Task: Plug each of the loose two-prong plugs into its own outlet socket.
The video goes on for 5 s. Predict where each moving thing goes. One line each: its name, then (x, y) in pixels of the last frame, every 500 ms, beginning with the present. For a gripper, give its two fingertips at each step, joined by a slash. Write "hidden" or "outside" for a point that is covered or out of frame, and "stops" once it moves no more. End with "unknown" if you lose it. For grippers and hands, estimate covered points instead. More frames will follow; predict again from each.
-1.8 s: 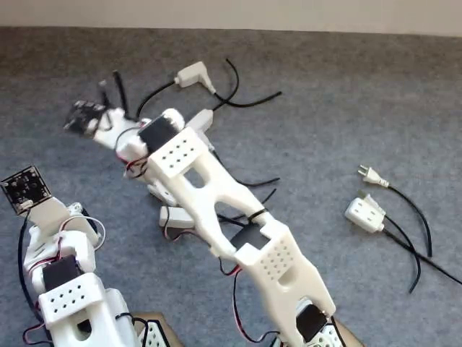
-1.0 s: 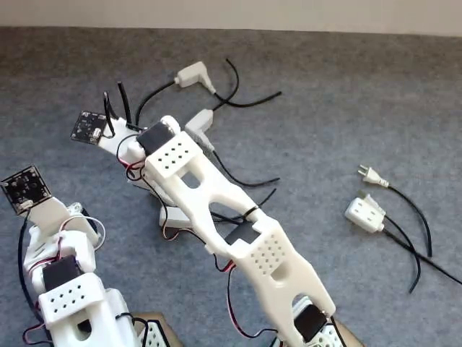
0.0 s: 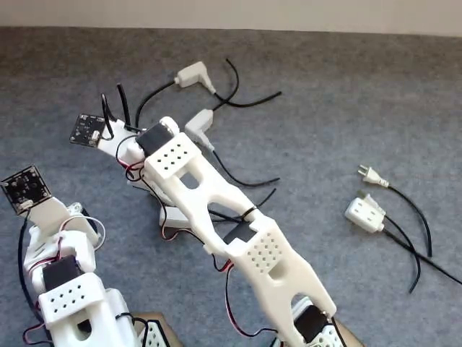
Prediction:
white socket with inserted plug and black cords: (168, 179) (174, 179) (174, 180) (178, 178) (184, 175) (190, 172) (224, 142) (266, 104) (308, 65) (311, 60) (306, 63)
right gripper: (175, 171)/(161, 185) (181, 172)/(167, 187) (181, 173)/(167, 187) (185, 171)/(170, 185) (191, 168)/(176, 182) (196, 165)/(182, 179) (232, 136)/(216, 147) (275, 100)/(257, 107) (318, 64)/(299, 67) (325, 58)/(303, 61) (322, 61)/(299, 63)

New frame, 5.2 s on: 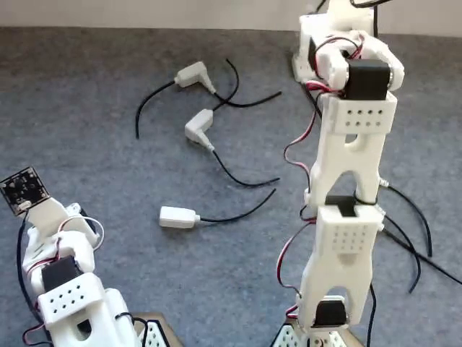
white outlet socket with single black cord: (179, 218) (179, 218) (179, 218) (179, 218) (179, 218) (179, 218) (194, 197) (212, 169) (204, 180) (198, 188) (201, 183)
left gripper: (71, 231)/(81, 226) (55, 238)/(64, 231) (34, 249)/(43, 241) (34, 223)/(43, 216) (12, 202)/(20, 195) (5, 199)/(13, 191) (9, 201)/(17, 194) (13, 204)/(22, 197) (13, 204)/(22, 197) (15, 203)/(24, 196) (26, 197)/(35, 190)
right gripper: (320, 61)/(297, 64) (282, 65)/(250, 64) (223, 148)/(200, 164) (229, 187)/(208, 208) (208, 207)/(196, 231) (189, 206)/(182, 232) (201, 190)/(190, 203) (222, 168)/(202, 169) (215, 180)/(193, 179) (213, 183)/(189, 181) (251, 156)/(223, 156)

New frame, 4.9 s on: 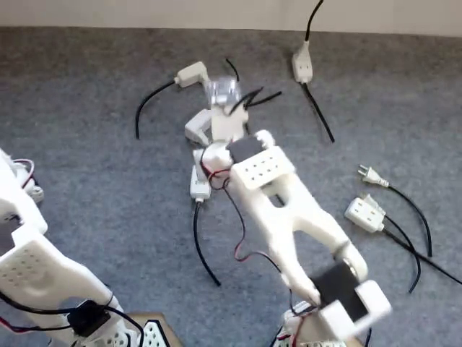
white two-prong plug with black cord: (373, 176) (373, 176) (373, 176) (380, 169) (398, 151) (387, 127) (332, 94) (198, 111) (163, 152) stops
left gripper: (23, 199)/(32, 192) (40, 188)/(49, 182) (43, 186)/(52, 180) (45, 185)/(54, 179) (45, 185)/(54, 179) (45, 185)/(54, 179) (45, 185)/(54, 179) (44, 186)/(53, 180) (44, 186)/(53, 180) (68, 171)/(80, 166) (105, 150)/(121, 147)
right gripper: (230, 160)/(201, 159) (339, 143)/(308, 146) (367, 161)/(346, 171) (390, 166)/(375, 177) (405, 149)/(392, 154) (393, 126)/(381, 126) (339, 93)/(325, 92) (204, 112)/(191, 108) (170, 153)/(157, 150) (213, 118)/(196, 117) (280, 81)/(261, 80)

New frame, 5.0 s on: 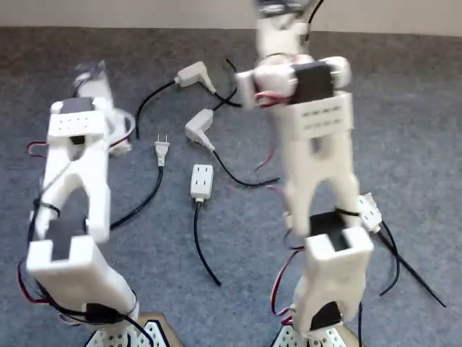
left gripper: (105, 150)/(121, 147) (144, 145)/(165, 146) (152, 145)/(173, 148) (149, 147)/(166, 149) (148, 147)/(162, 149) (147, 147)/(161, 148) (147, 147)/(160, 147) (148, 143)/(161, 144) (151, 141)/(163, 142) (150, 147)/(163, 148) (150, 150)/(162, 151)
right gripper: (280, 81)/(261, 80) (344, 78)/(326, 75) (344, 77)/(326, 74) (340, 81)/(322, 78) (337, 83)/(319, 81) (334, 84)/(315, 82) stops

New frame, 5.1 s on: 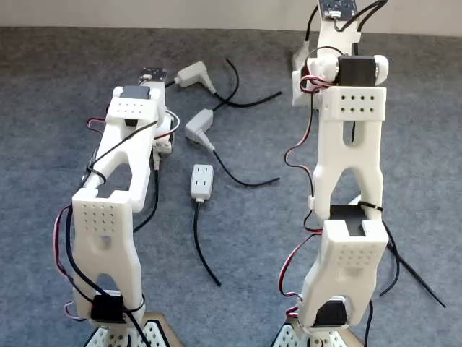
white two-prong plug with black cord: (156, 154) (172, 149) (187, 144) (205, 141) (220, 140) (222, 140) (223, 140) (224, 139) (223, 138) (207, 133) (196, 136)
left gripper: (150, 150)/(162, 151) (166, 146)/(178, 148) (181, 141)/(194, 144) (199, 138)/(212, 142) (214, 137)/(229, 141) (216, 137)/(231, 142) (216, 137)/(231, 142) (219, 136)/(230, 142) (217, 135)/(229, 142) (201, 130)/(213, 134) (191, 132)/(201, 137)
right gripper: (332, 84)/(314, 82) (343, 83)/(325, 80) (353, 81)/(335, 78) (344, 76)/(325, 74) (311, 80)/(293, 82) (250, 126)/(234, 137) (237, 136)/(222, 148) (252, 115)/(237, 127) (269, 114)/(254, 124) (266, 111)/(250, 123) (266, 106)/(249, 118)

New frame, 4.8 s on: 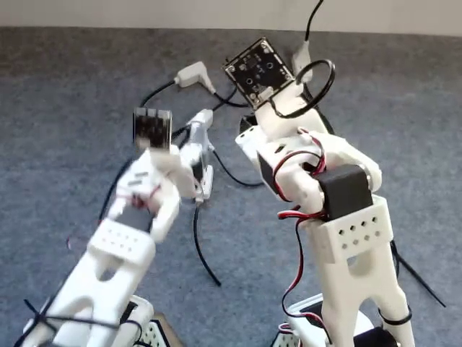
white two-prong plug with black cord: (196, 129) (195, 146) (193, 160) (192, 171) (194, 166) (195, 165) (197, 163) (198, 152) (199, 166) (202, 168) (204, 169)
left gripper: (191, 126)/(202, 129) (191, 142)/(200, 149) (191, 154)/(196, 164) (191, 165)/(191, 176) (195, 159)/(193, 170) (196, 158)/(194, 168) (198, 156)/(196, 166) (199, 146)/(197, 156) (200, 159)/(199, 169) (203, 161)/(201, 171) (205, 162)/(203, 172)
right gripper: (262, 108)/(245, 121) (271, 103)/(254, 115) (277, 101)/(260, 112) (281, 101)/(265, 111) (282, 100)/(266, 110) (282, 100)/(266, 110) (282, 100)/(266, 110) (282, 100)/(266, 110) (282, 100)/(266, 110) (286, 99)/(270, 109) (288, 98)/(272, 108)

